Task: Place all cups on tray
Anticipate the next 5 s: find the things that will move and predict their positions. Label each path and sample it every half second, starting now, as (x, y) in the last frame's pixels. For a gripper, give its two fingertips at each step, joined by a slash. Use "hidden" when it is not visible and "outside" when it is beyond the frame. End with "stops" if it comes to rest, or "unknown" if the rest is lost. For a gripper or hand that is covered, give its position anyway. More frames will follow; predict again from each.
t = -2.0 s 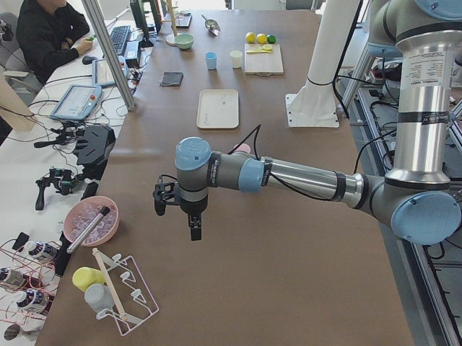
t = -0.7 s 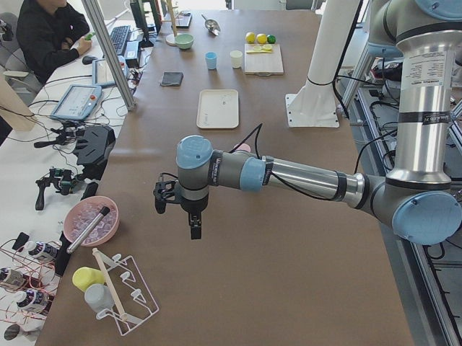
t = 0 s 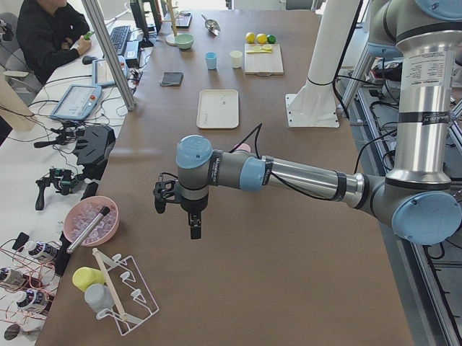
cream cup: (236, 59) (236, 59) (236, 59) (236, 59) (236, 59) (236, 59) (236, 59) (236, 59) (233, 58) (230, 60) (224, 72)
robot's left gripper: (195, 237)/(194, 212) (191, 231)/(190, 207) (181, 220)/(184, 197) (182, 215)/(185, 191) (183, 214)/(186, 190) (183, 214)/(186, 190) (183, 214)/(187, 191) (183, 214)/(187, 191) (182, 211)/(185, 188) (180, 200)/(183, 177) (196, 177)/(198, 157)
robot's right gripper: (227, 8)/(229, 2) (228, 8)/(229, 2) (226, 7)/(228, 2) (222, 18)/(224, 13) (224, 38)/(227, 32) (233, 48)/(235, 42) (236, 53)/(238, 46) (237, 57)/(238, 53) (236, 56)/(236, 56) (227, 56)/(227, 56) (225, 68)/(225, 67)

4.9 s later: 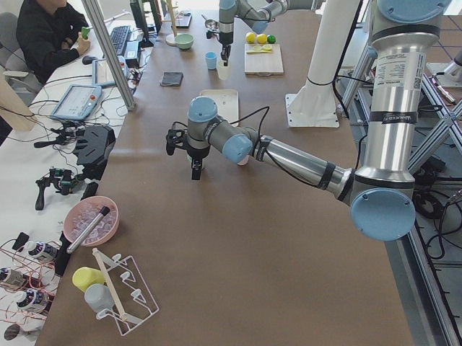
cream cup: (224, 70) (224, 82) (225, 86) (225, 90) (226, 93) (226, 93) (226, 93) (226, 93) hidden hidden (226, 93)
pink cup: (242, 154) (242, 154) (242, 154) (242, 154) (242, 154) (242, 154) (241, 153) (240, 151) (235, 135) (227, 111) (227, 105)
robot's left gripper: (194, 180)/(195, 160) (205, 171)/(207, 152) (218, 166)/(218, 148) (225, 165)/(225, 147) (238, 162)/(238, 146) (241, 163)/(240, 147) (241, 162)/(241, 151) (240, 160)/(240, 157) (237, 146)/(237, 145) (227, 115)/(227, 114) (227, 108)/(227, 108)
robot's right gripper: (226, 65)/(226, 65) (225, 78)/(225, 78) (228, 87)/(228, 87) (226, 90)/(227, 87) (217, 81)/(222, 74) (212, 70)/(217, 64) (210, 61)/(215, 54) (209, 54)/(213, 47) (210, 46)/(213, 40) (209, 47)/(212, 40) (207, 54)/(209, 47)

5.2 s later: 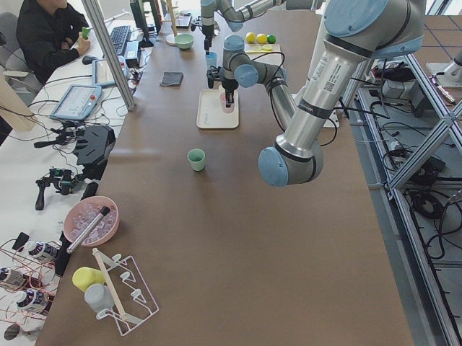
blue cup: (211, 61) (211, 61) (210, 59) (209, 57) (208, 55) (209, 55) (211, 55) hidden hidden hidden (209, 94)
pink cup: (227, 103) (231, 104) (230, 107) (229, 110) (228, 113) stops
robot's left gripper: (228, 107)/(228, 107) (232, 108)/(232, 108) (234, 110)/(234, 109) (231, 112)/(231, 111) (228, 116)/(228, 116) (227, 119)/(227, 114) (225, 114)/(225, 101) (211, 117)/(212, 104) (192, 133)/(198, 119) (185, 150)/(192, 136) (186, 162)/(192, 147)
robot's right gripper: (207, 55)/(210, 47) (210, 58)/(213, 51) (212, 59)/(213, 54) (212, 58)/(212, 56) (210, 53)/(210, 53) (210, 45)/(210, 45) (213, 53)/(213, 53) (213, 68)/(213, 68) (208, 81)/(208, 81) (210, 88)/(210, 87) (210, 89)/(211, 88)

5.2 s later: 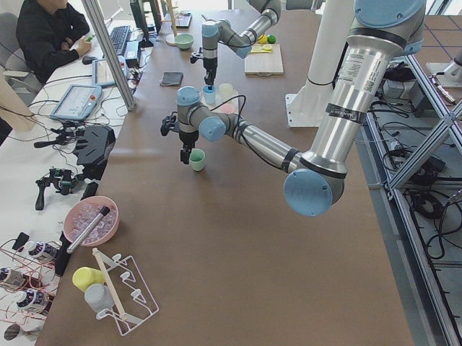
green cup: (196, 159) (196, 159) (197, 157) (199, 147) (202, 133) (205, 118) (206, 112) stops
robot's left gripper: (187, 164)/(193, 149) (192, 170)/(197, 156) (197, 169)/(199, 160) (196, 146)/(196, 145) (202, 120)/(202, 119) (208, 115)/(208, 115) (206, 118)/(206, 118) (208, 120)/(208, 117) (204, 114)/(205, 103) (195, 116)/(199, 102) (177, 145)/(179, 127)
robot's right gripper: (209, 90)/(211, 87) (201, 83)/(207, 77) (196, 72)/(203, 66) (198, 59)/(204, 53) (201, 52)/(205, 45) (204, 48)/(207, 41) (206, 47)/(208, 40) (206, 46)/(209, 39) (209, 42)/(211, 34) (218, 31)/(219, 24) (227, 18)/(228, 11)

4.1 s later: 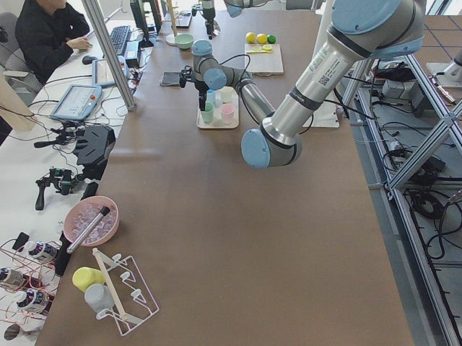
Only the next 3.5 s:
robot's left gripper: (203, 112)/(204, 99) (192, 119)/(196, 105) (175, 153)/(177, 135) (173, 196)/(174, 175) (190, 236)/(192, 212) (200, 249)/(201, 224) stops
robot's right gripper: (210, 40)/(212, 33) (220, 29)/(221, 22) (229, 15)/(229, 9) (234, 7)/(234, 1) (236, 7)/(237, 1) (234, 6)/outside stops

